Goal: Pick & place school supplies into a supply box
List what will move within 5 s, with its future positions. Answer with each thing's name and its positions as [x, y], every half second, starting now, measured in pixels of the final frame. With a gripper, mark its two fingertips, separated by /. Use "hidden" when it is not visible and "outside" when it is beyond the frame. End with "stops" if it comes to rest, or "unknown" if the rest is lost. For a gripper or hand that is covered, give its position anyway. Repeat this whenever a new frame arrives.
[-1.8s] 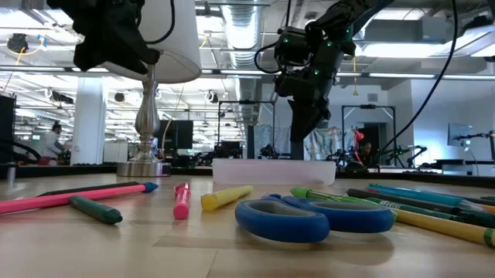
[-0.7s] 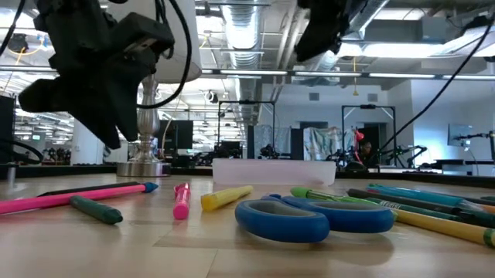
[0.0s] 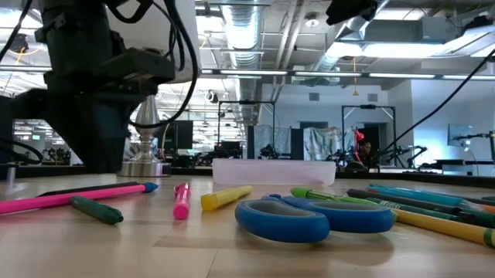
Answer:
black pen: [89, 189] [86, 189] [62, 191] [56, 191] [59, 190] [82, 179] [105, 168] [146, 153] [213, 132] [256, 129] [258, 144]
robot's left gripper: [99, 175]/[112, 173] [99, 191]/[113, 189] [70, 191]/[83, 193] [60, 193]/[75, 194] [66, 193]/[71, 194] [83, 190]/[85, 191] [107, 186]/[107, 186] [185, 132]/[185, 132] [251, 115]/[251, 114] [267, 134]/[267, 134] [260, 143]/[263, 143]
robot's right gripper: [329, 15]/[329, 23] [337, 13]/[337, 21] [343, 8]/[341, 17] [347, 8]/[345, 16] [349, 7]/[347, 16] [349, 7]/[347, 16] [349, 7]/[348, 17] [348, 7]/[348, 17] [342, 11]/[343, 21] [348, 11]/[351, 22] outside/[364, 10]

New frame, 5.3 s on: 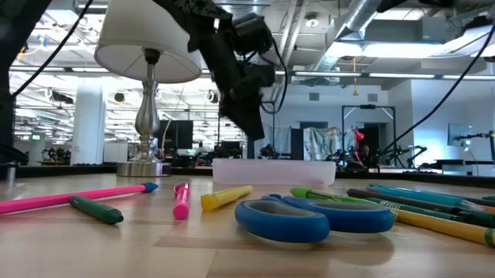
robot's left gripper: [259, 137]/[263, 135] [255, 76]/[254, 69] [243, 55]/[240, 47] [233, 55]/[228, 46] [231, 57]/[225, 47] [231, 59]/[226, 50] [231, 62]/[228, 54] [230, 66]/[227, 61] [224, 72]/[222, 71] [223, 76]/[222, 74] [221, 78]/[220, 77]
robot's right gripper: outside/[381, 12] [434, 73]/[451, 80] outside outside outside outside outside outside outside stops

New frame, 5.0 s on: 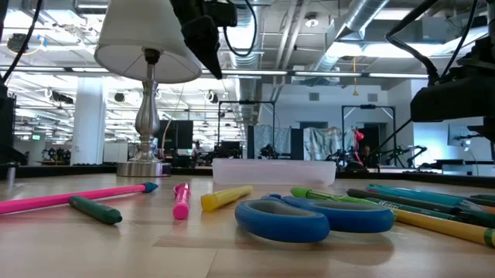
dark teal pen: [490, 199] [493, 186] [431, 166] [369, 145] [307, 125] [299, 148] hidden hidden hidden hidden hidden
robot's left gripper: [221, 78]/[220, 77] [217, 82]/[217, 81] [213, 85]/[213, 85] [204, 89]/[206, 87] [217, 79]/[224, 72] [225, 66]/[234, 59] [225, 64]/[235, 57] [209, 59]/[219, 49] [145, 78]/[161, 68] [124, 139]/[143, 131] [128, 152]/[148, 142]
robot's right gripper: outside outside [445, 153]/[445, 153] [358, 126]/[358, 126] [311, 130]/[311, 130] [302, 160]/[302, 160] [298, 155]/[300, 157] [298, 101]/[301, 105] [340, 51]/[341, 58] [371, 4]/[370, 16] [391, 3]/[389, 15]

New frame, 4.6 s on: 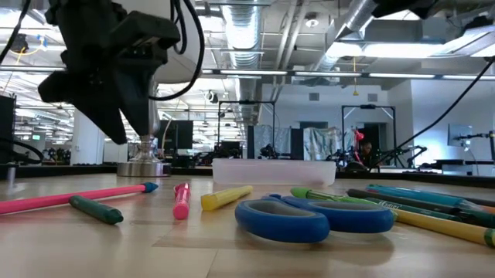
robot's left gripper: [123, 144]/[142, 136] [133, 155]/[151, 145] [113, 199]/[132, 194] [120, 198]/[138, 193] [123, 197]/[140, 192] [129, 196]/[142, 192] [134, 195]/[144, 193] [118, 200]/[135, 196] [107, 181]/[119, 181] [126, 190]/[138, 188] [105, 207]/[115, 209]
robot's right gripper: [377, 4]/[376, 16] [393, 1]/[391, 13] outside/[406, 3] outside outside outside [374, 21]/[378, 34] [376, 38]/[379, 48] [376, 36]/[379, 47] [380, 38]/[382, 48] [386, 36]/[388, 46]

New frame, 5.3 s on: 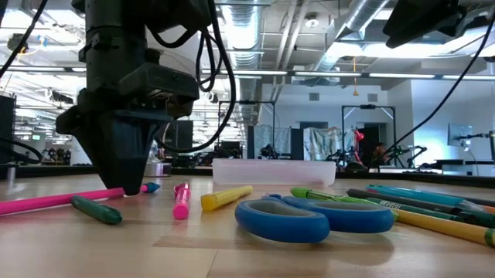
pink pencil with blue eraser: [77, 198] [77, 196] [80, 193] [85, 191] [94, 188] [97, 188] [106, 187] [130, 177] [194, 141] [255, 127] [261, 141]
robot's left gripper: [89, 209]/[101, 211] [88, 207]/[96, 209] [95, 208]/[96, 209] [116, 202]/[114, 204] [138, 198]/[136, 200] [139, 202]/[136, 204] [145, 201]/[145, 202] [167, 183]/[167, 183] [232, 132]/[232, 132] [273, 113]/[273, 113] [283, 129]/[283, 129]
robot's right gripper: [388, 34]/[390, 45] [396, 28]/[398, 41] [404, 22]/[405, 36] [403, 22]/[405, 36] [401, 16]/[403, 32] [402, 13]/[403, 30] [413, 8]/[413, 26] [413, 9]/[413, 26] [422, 9]/[420, 26] [422, 12]/[421, 29] [428, 15]/[427, 31]

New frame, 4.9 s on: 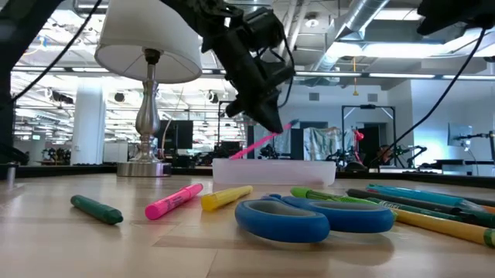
robot's left gripper: [280, 131]/[280, 131] [277, 132]/[283, 131] [293, 81]/[299, 76] [278, 33]/[280, 22] [238, 23]/[239, 15] [223, 8]/[225, 0] [219, 3]/outside [219, 3]/outside [219, 4]/outside [213, 4]/outside [215, 5]/outside
robot's right gripper: [423, 15]/[422, 32] [436, 12]/[435, 30] [457, 75]/[466, 86] [482, 158]/outside [480, 190]/outside [451, 185]/[468, 189] [458, 187]/[470, 189] [459, 187]/[471, 189] [461, 188]/[473, 190] outside outside

